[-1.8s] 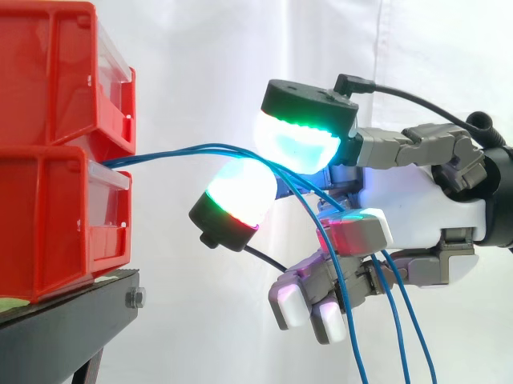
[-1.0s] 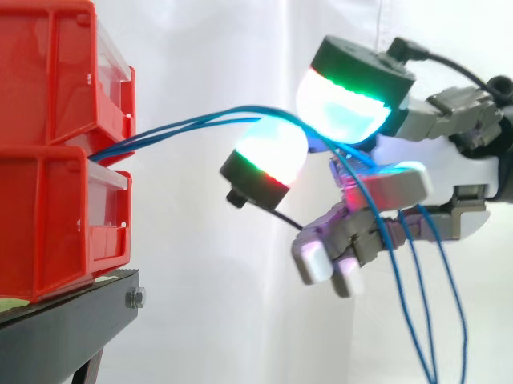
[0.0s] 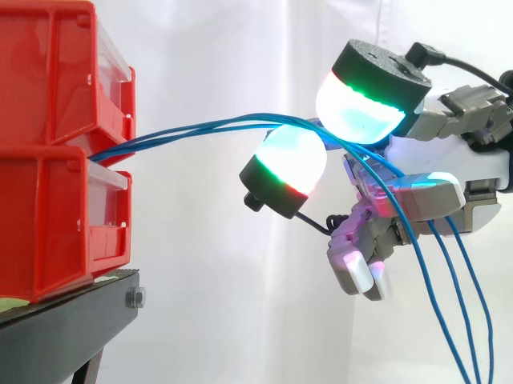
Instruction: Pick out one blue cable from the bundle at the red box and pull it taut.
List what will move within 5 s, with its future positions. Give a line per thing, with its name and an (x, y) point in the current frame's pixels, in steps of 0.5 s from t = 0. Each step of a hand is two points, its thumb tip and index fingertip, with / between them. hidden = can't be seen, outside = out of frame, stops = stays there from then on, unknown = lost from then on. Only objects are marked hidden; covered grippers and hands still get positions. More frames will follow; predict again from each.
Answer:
blue cable: (353, 146) (351, 145) (352, 150) (346, 138) (341, 126) (343, 130) (338, 137) (337, 156) (331, 166) (327, 167) (327, 169)
blue cable: (337, 140) (338, 139) (333, 146) (329, 145) (324, 144) (321, 151) (308, 152) (304, 162) (299, 172) stops
blue cable: (363, 150) (360, 145) (363, 152) (348, 165) (333, 177) (346, 161) (346, 154) (347, 153) (339, 161) (331, 167) (333, 166)
five-fingered robot hand: (354, 120)/(297, 149) (337, 100)/(297, 147) (331, 122)/(297, 154) (354, 140)/(303, 144) (376, 157)/(309, 135) (351, 120)/(298, 131) (336, 102)/(293, 136) (335, 105)/(279, 159) (339, 114)/(272, 174) (338, 134)/(272, 177) (332, 137)/(276, 176)

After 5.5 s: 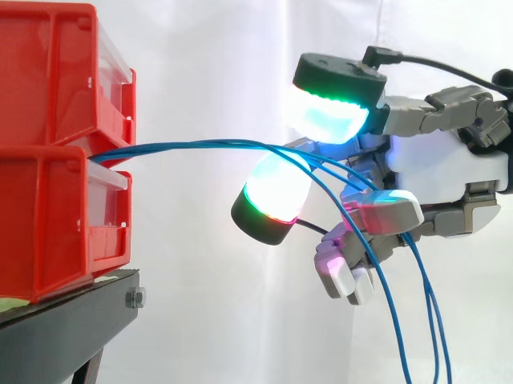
blue cable: (328, 171) (323, 167) (323, 161) (336, 154) (337, 159) (336, 163) (330, 142) (325, 125) (324, 125) (319, 148) (325, 158)
blue cable: (302, 168) (301, 164) (303, 160) (316, 154) (315, 156) (315, 157) (317, 152) (307, 144) (287, 143) (268, 159) (264, 166)
blue cable: (337, 165) (329, 163) (326, 160) (343, 156) (343, 158) (340, 164) (339, 181) (316, 184) (267, 199) (225, 216) (216, 222)
five-fingered robot hand: (325, 125)/(281, 176) (347, 154)/(284, 174) (364, 170)/(288, 171) (356, 137)/(296, 164) (332, 135)/(296, 166) (342, 145)/(299, 170) (368, 164)/(306, 157) (379, 182)/(304, 143) (382, 209)/(288, 138) (377, 179)/(277, 155) (354, 155)/(278, 165)

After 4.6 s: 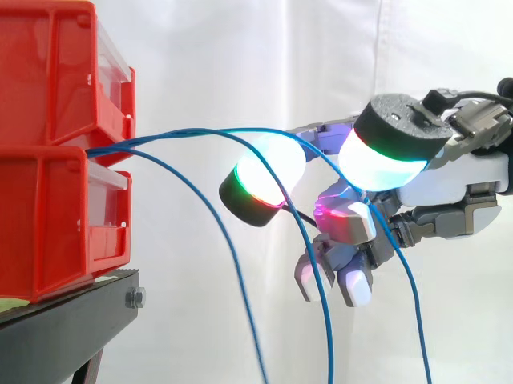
blue cable: (317, 153) (327, 159) (334, 165) (329, 172) (334, 176) (334, 175) (334, 170) (335, 162) (341, 166) (346, 170) (349, 173)
blue cable: (265, 162) (264, 166) (261, 170) (256, 170) (256, 171) (261, 168) (264, 165) (267, 162) (265, 165) stops
five-fingered robot hand: (375, 170)/(276, 159) (349, 151)/(278, 166) (329, 139)/(282, 173) (332, 149)/(288, 182) (333, 152)/(290, 184) (337, 152)/(292, 182) (344, 151)/(297, 179) (358, 148)/(305, 175) (352, 148)/(306, 179) (347, 149)/(307, 182) (357, 154)/(317, 186)

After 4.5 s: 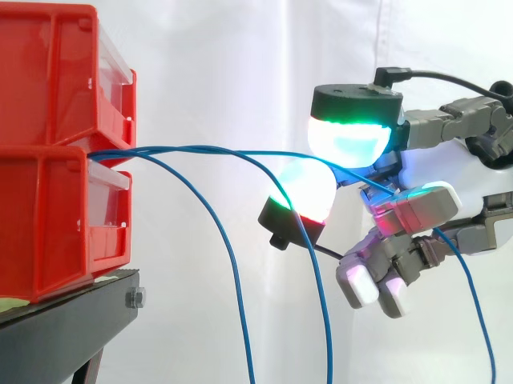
blue cable: (346, 170) (349, 173) (352, 175) (355, 177) (351, 175) (309, 157) (293, 161) (293, 149) (293, 144) stops
blue cable: (263, 168) (266, 168) (270, 167) (273, 167) (289, 168) (322, 161) (345, 161) (336, 149) (333, 143) stops
blue cable: (218, 222) (220, 219) (222, 217) (224, 214) (236, 210) (253, 190) (268, 159) (270, 153) stops
clear plastic bin flap: (108, 197) (108, 197) (108, 197) (108, 197) (108, 197) (111, 206) (118, 247) (108, 255) stops
five-fingered robot hand: (347, 149)/(307, 182) (357, 154)/(317, 186) (367, 159)/(328, 190) (377, 165)/(338, 194) (401, 168)/(365, 200) (432, 153)/(400, 183) (467, 154)/(435, 182) (448, 145)/(414, 171) (444, 139)/(409, 166) stops

